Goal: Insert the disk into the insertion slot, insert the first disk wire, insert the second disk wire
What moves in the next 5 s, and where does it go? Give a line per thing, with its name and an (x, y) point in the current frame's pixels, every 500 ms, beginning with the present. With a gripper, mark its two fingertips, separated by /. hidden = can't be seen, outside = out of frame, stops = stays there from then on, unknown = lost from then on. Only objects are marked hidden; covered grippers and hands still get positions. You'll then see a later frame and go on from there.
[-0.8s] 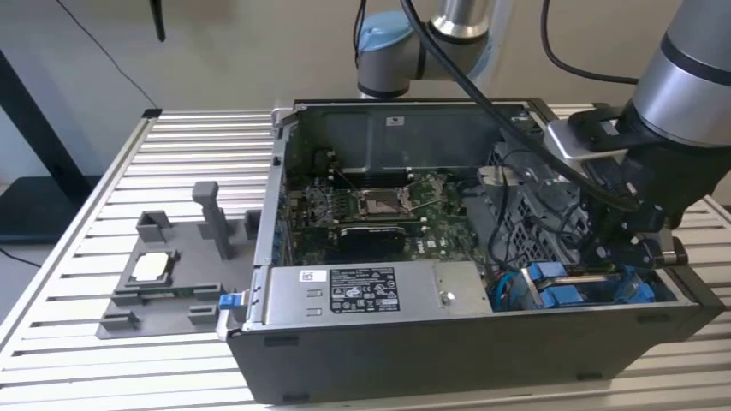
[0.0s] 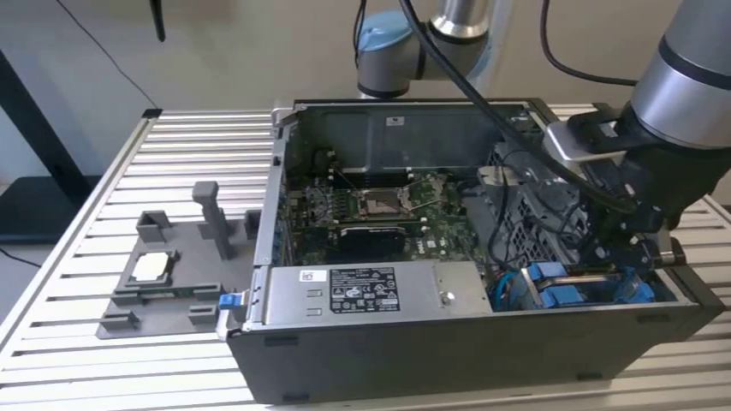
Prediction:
gripper: (591, 255)/(594, 260) (590, 255)/(592, 260) (591, 256)/(593, 261) (591, 256)/(594, 261) (592, 257)/(594, 262) (592, 258)/(594, 263) (592, 260)/(594, 265) (590, 261)/(593, 268) (588, 257)/(594, 268) (594, 247)/(600, 259) (601, 236)/(608, 248)

